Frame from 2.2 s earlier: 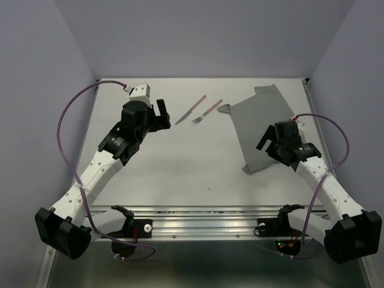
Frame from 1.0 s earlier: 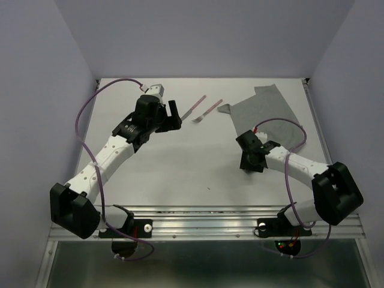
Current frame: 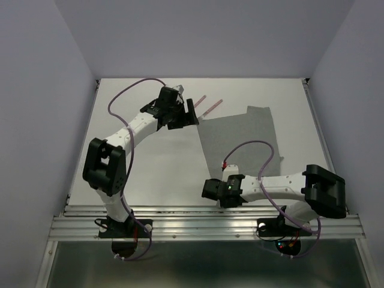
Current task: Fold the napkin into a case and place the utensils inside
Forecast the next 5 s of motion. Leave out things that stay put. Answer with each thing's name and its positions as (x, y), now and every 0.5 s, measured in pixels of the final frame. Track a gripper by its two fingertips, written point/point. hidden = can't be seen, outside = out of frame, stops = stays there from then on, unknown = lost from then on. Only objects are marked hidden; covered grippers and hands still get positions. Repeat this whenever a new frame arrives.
gray cloth napkin: (240, 149) (240, 149) (240, 149) (241, 149) (233, 139) (218, 124) (208, 126) (205, 133) stops
robot's left gripper: (184, 126)/(198, 123) (194, 131)/(207, 128) (198, 129)/(209, 128) (205, 128)/(205, 128) (199, 114)/(199, 114) (173, 83)/(173, 83) (165, 117)/(165, 117) (162, 144)/(162, 144) stops
robot's right gripper: (229, 201)/(229, 201) (235, 198)/(235, 198) (235, 199)/(235, 199) (234, 197)/(234, 197) (241, 193)/(241, 193) (252, 129)/(252, 129) (250, 133)/(261, 135) (240, 159)/(253, 165) (239, 152)/(248, 160) (235, 151)/(241, 157) (237, 155)/(237, 155)

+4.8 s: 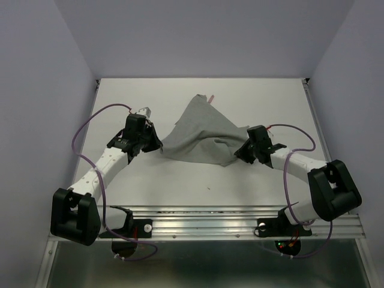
gray cloth napkin: (205, 133) (205, 132) (214, 103) (212, 111) (213, 142) (208, 165) (208, 159) (208, 146) (208, 151) (209, 160) (210, 164)
robot's left gripper: (162, 144)/(162, 144) (161, 136)/(161, 136) (146, 55)/(146, 55) (121, 60)/(121, 60) (116, 93)/(116, 93) (155, 100)/(155, 100) (158, 104)/(158, 104) (159, 90)/(159, 90) (158, 109)/(158, 109) (158, 142)/(158, 142) (158, 158)/(158, 158)
robot's right gripper: (236, 153)/(238, 154) (243, 141)/(243, 141) (287, 66)/(287, 66) (317, 61)/(317, 61) (328, 84)/(328, 84) (273, 112)/(273, 112) (255, 105)/(255, 105) (252, 93)/(252, 93) (256, 111)/(256, 111) (261, 147)/(261, 147) (263, 163)/(263, 163)

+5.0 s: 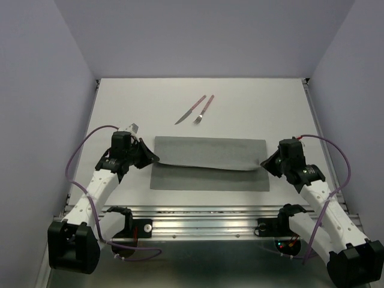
robot's left gripper: (158, 158)/(158, 158) (158, 161)/(158, 161) (157, 158)/(157, 158) (152, 163)/(162, 156) (164, 155)/(164, 155) (163, 158)/(163, 158) (173, 143)/(173, 143) (191, 150)/(191, 150) (192, 146)/(192, 146) (191, 146)/(191, 146) (173, 141)/(173, 141)
robot's right gripper: (263, 163)/(263, 163) (263, 170)/(263, 170) (266, 171)/(266, 171) (266, 174)/(274, 187) (264, 177)/(264, 177) (257, 167)/(257, 167) (250, 152)/(250, 152) (211, 145)/(211, 145) (212, 143)/(212, 143) (239, 143)/(239, 143) (254, 142)/(254, 142)

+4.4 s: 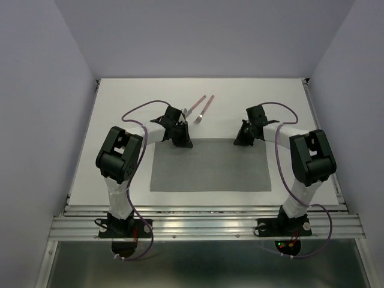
gray cloth napkin: (211, 165) (207, 163) (203, 161) (199, 160) (201, 161) (202, 164) stops
robot's left gripper: (191, 146)/(191, 146) (178, 142)/(178, 142) (171, 141)/(171, 141) (180, 142)/(180, 142) (184, 144)/(184, 144) (174, 139)/(174, 139) (165, 136)/(165, 136) (157, 137)/(157, 137) stops
robot's right gripper: (235, 143)/(235, 143) (253, 141)/(253, 141) (251, 141)/(251, 141) (230, 135)/(230, 135) (235, 143)/(235, 143) (238, 148)/(238, 148) (238, 149)/(238, 149) (239, 149)/(239, 149) (240, 150)/(241, 150) (251, 155)/(264, 161) (253, 171)/(263, 175)

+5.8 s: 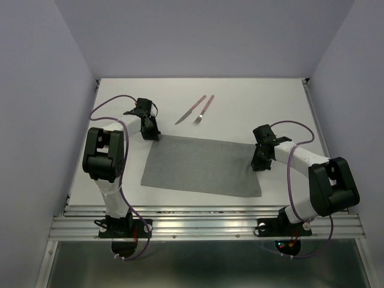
gray cloth napkin: (202, 166) (202, 163) (199, 162) (193, 162) (185, 161) (181, 161) (180, 160) (178, 161) stops
robot's left gripper: (158, 139)/(158, 139) (148, 133)/(148, 133) (148, 151)/(148, 151) (166, 153)/(166, 153) (160, 155)/(160, 155) (146, 152)/(146, 152) (150, 156)/(150, 156) stops
robot's right gripper: (254, 169)/(254, 169) (251, 153)/(251, 153) (243, 147)/(243, 147) (214, 145)/(214, 145) (183, 155)/(183, 155) (175, 152)/(175, 152) (167, 150)/(167, 150) (161, 152)/(161, 152) (157, 153)/(157, 153) (155, 156)/(155, 156) (151, 157)/(155, 157)

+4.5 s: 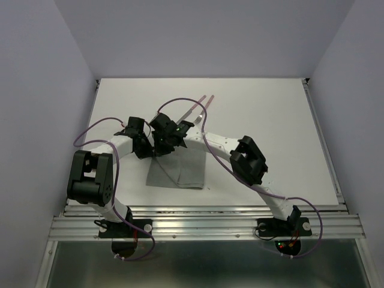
gray cloth napkin: (176, 161) (176, 161) (176, 161) (176, 161) (183, 163) (193, 165) stops
robot's left gripper: (152, 155)/(152, 155) (149, 155)/(149, 155) (149, 157)/(149, 157) (150, 156)/(150, 156) (153, 156)/(153, 156) (154, 157)/(154, 157) (158, 160)/(158, 160) (158, 161)/(158, 161) (158, 161)/(158, 161) (159, 161)/(159, 161) (176, 144)/(176, 144)
robot's right gripper: (155, 156)/(155, 156) (151, 157)/(155, 157) (156, 153)/(168, 152) (192, 160)/(194, 161) (202, 169)/(204, 169) (221, 167)/(222, 167) (204, 161)/(207, 161) (195, 168)/(202, 168) (194, 169)/(199, 169) (201, 161)/(203, 161) (207, 162)/(207, 162)

